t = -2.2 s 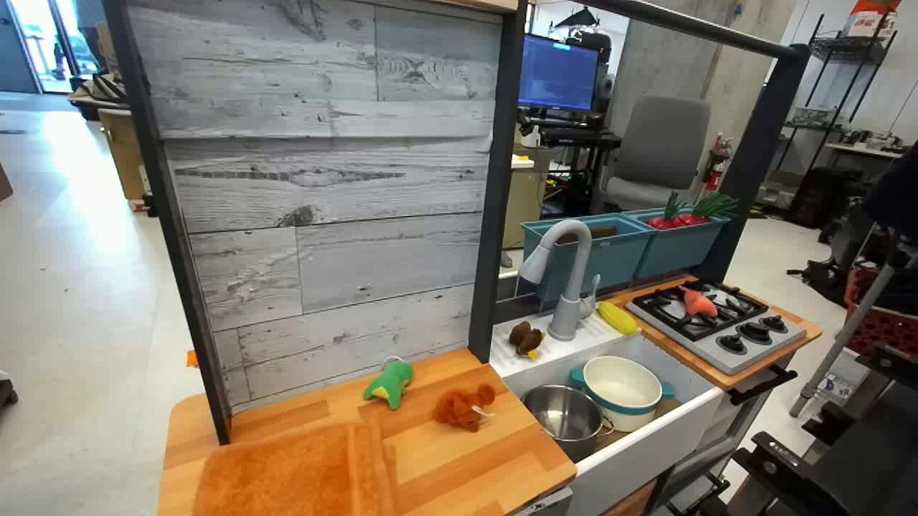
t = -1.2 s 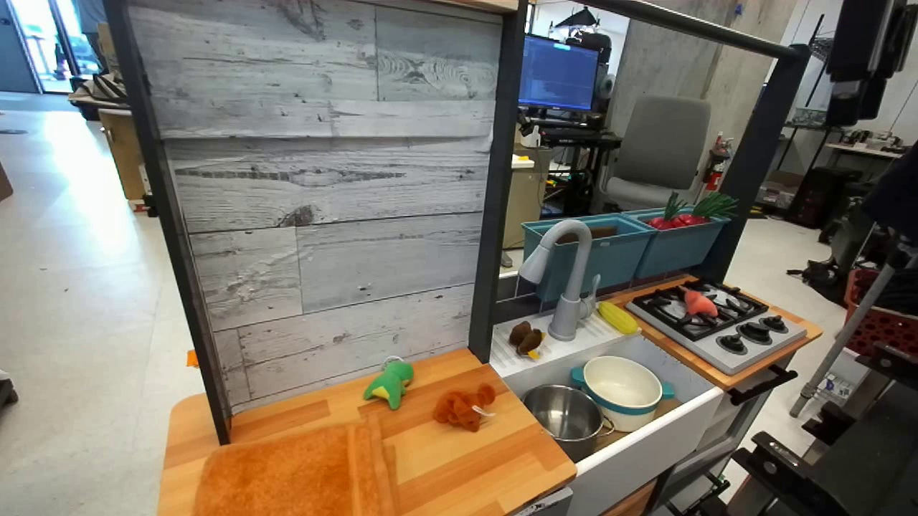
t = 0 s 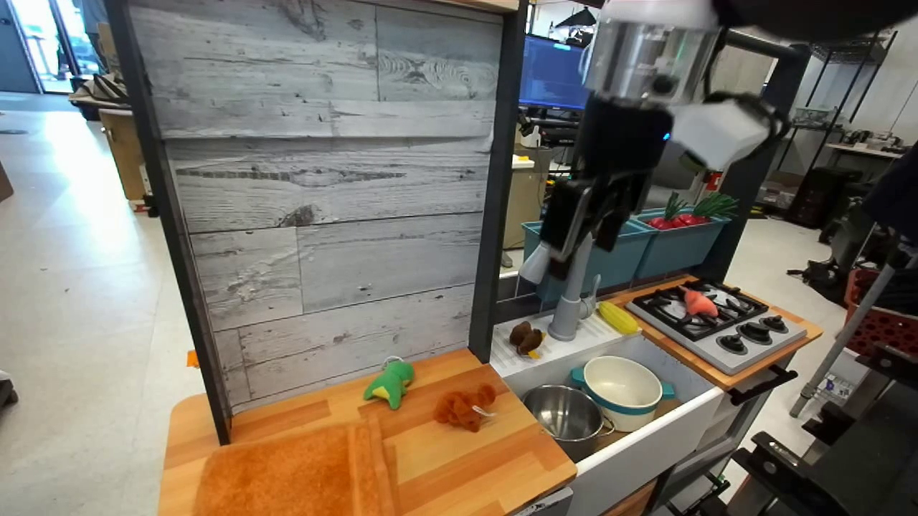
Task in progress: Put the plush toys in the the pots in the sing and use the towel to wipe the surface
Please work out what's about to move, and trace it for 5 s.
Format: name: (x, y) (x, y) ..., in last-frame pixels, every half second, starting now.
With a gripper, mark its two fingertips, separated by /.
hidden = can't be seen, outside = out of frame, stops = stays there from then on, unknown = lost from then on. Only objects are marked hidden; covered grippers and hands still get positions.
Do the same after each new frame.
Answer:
reddish-brown plush toy: (463, 407) (463, 407) (463, 407) (463, 407) (476, 399) (498, 395) (524, 408) (549, 420) (558, 425) stops
gripper: (608, 243)/(567, 269) (556, 294)/(510, 325) (561, 318)/(510, 342) (512, 384)/(466, 410) (490, 403)/(476, 412) (545, 398)/(542, 400) (607, 376)/(604, 378) (598, 376)/(573, 400) (537, 312)/(489, 346) (474, 330)/(415, 357) (473, 338)/(414, 365)

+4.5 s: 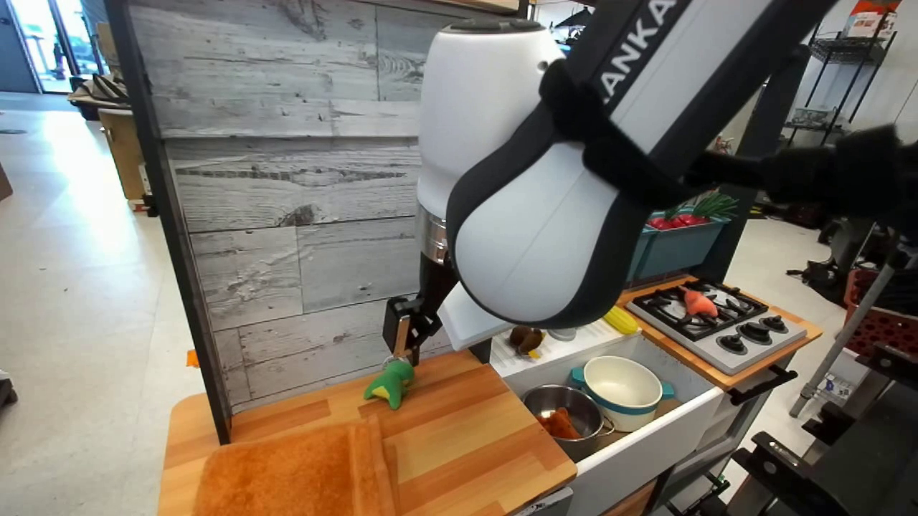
green plush dinosaur: (389, 383) (389, 383) hidden hidden hidden (663, 364) (659, 370) (645, 377) (623, 382) (614, 384) (614, 384)
gripper: (475, 331)/(416, 357) (471, 339)/(412, 366) (432, 360)/(374, 388) (413, 388)/(390, 400) (451, 384)/(446, 388) (620, 365)/(615, 370) (703, 386)/(698, 389) (655, 379)/(649, 381) (651, 359)/(624, 369) (666, 330)/(615, 343) (674, 327)/(625, 331)

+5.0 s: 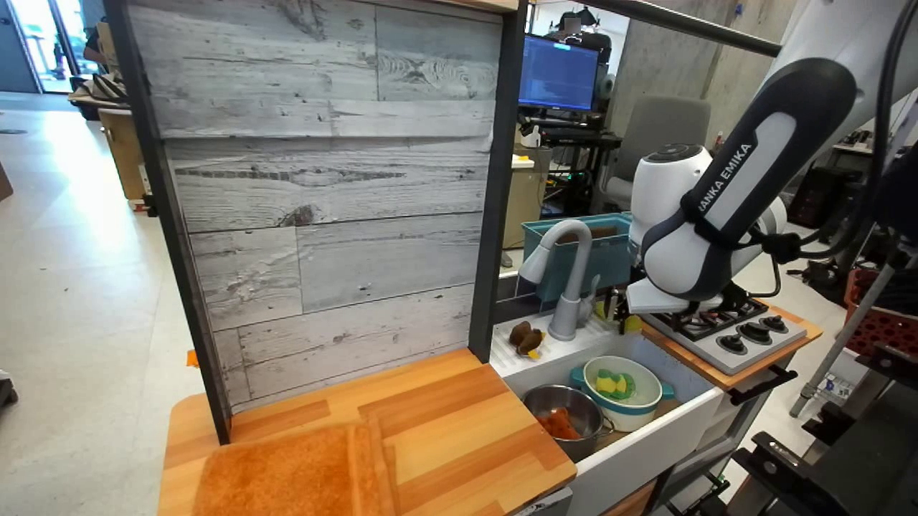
yellow toy corn cob: (617, 317) (618, 315) (620, 314) (607, 335) (594, 357) (580, 384) (569, 417) (574, 408) (575, 410) (575, 410) hidden
gripper: (674, 327)/(625, 331) (656, 318)/(609, 319) (646, 311)/(608, 315) (631, 316)/(614, 318) (624, 322)/(614, 325) (568, 390)/(557, 395) (563, 408)/(553, 415) (587, 387)/(561, 404) (580, 349)/(541, 373) (572, 341)/(539, 365) (554, 357)/(539, 367)

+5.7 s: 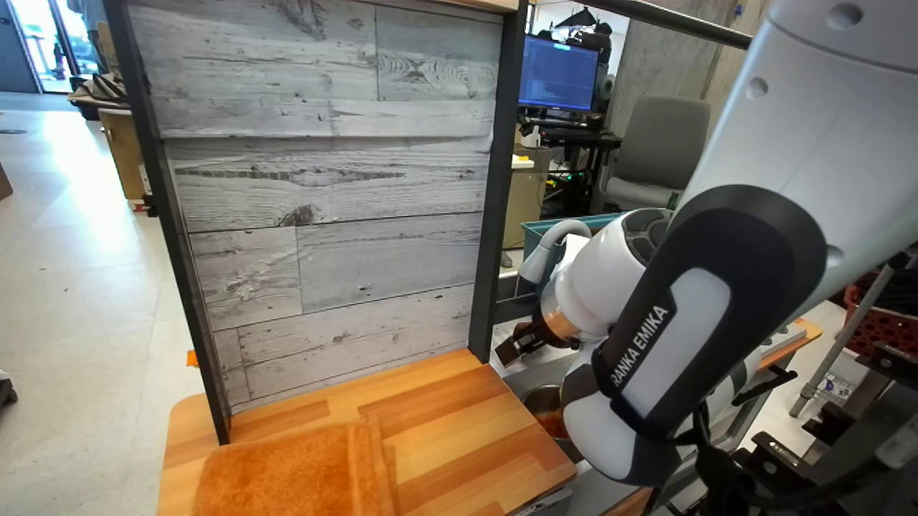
dark brown and yellow plush toy: (526, 340) (526, 340) (524, 341) (570, 352) (589, 365) (599, 378) (610, 391) stops
gripper: (552, 328)/(510, 354) (535, 321)/(509, 336) (523, 329)/(517, 332) (561, 345)/(556, 348) (614, 315)/(609, 317) (639, 335)/(625, 341) (659, 327)/(618, 342) (695, 310)/(644, 328) (755, 286)/(701, 291) (723, 292)/(681, 282) (684, 287)/(672, 281)

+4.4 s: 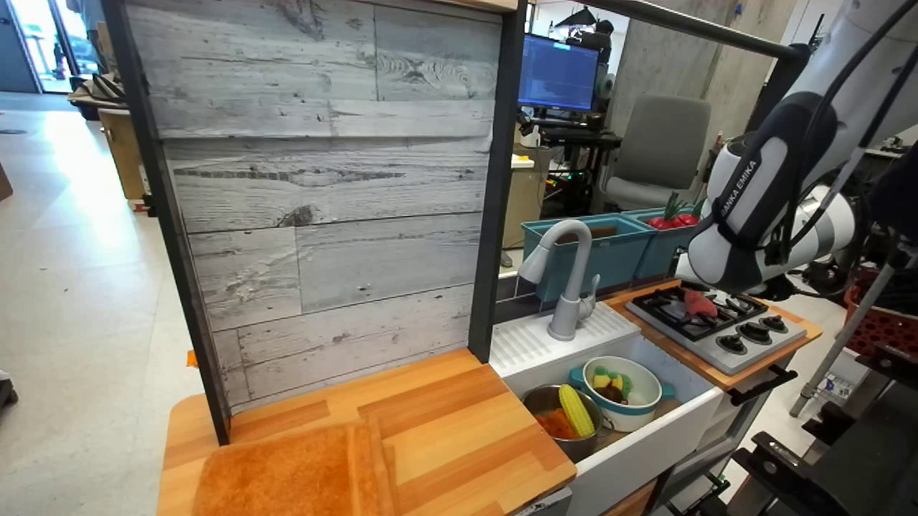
pink plush toy: (699, 302) hidden hidden hidden hidden hidden hidden (633, 307) (632, 329) (630, 372) (631, 391)
gripper: (735, 293)/(687, 284) (687, 287)/(670, 279) (685, 291)/(666, 282) (695, 296)/(654, 275) (709, 301)/(666, 281) (709, 314)/(677, 301) (700, 309)/(691, 305) (662, 304)/(655, 301) (610, 336)/(602, 335) (631, 376)/(602, 376) (662, 371)/(611, 382)

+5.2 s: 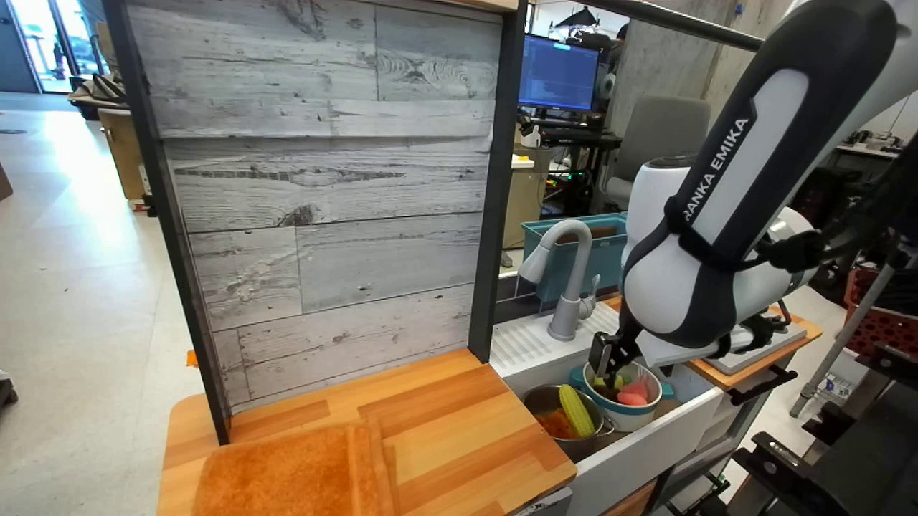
orange towel: (296, 479) (296, 479) (296, 479) (296, 479) (296, 479) (296, 479) (296, 479) (296, 479) (299, 480) (361, 468) (445, 452)
gripper: (664, 371)/(612, 384) (615, 343)/(568, 360) (561, 271)/(509, 283) (579, 327)/(527, 344) (551, 365)/(494, 375) (552, 365)/(496, 379) (440, 349)/(368, 384) (341, 427)/(254, 481) (346, 459)/outside (479, 440)/(419, 472) (531, 412)/(475, 429)

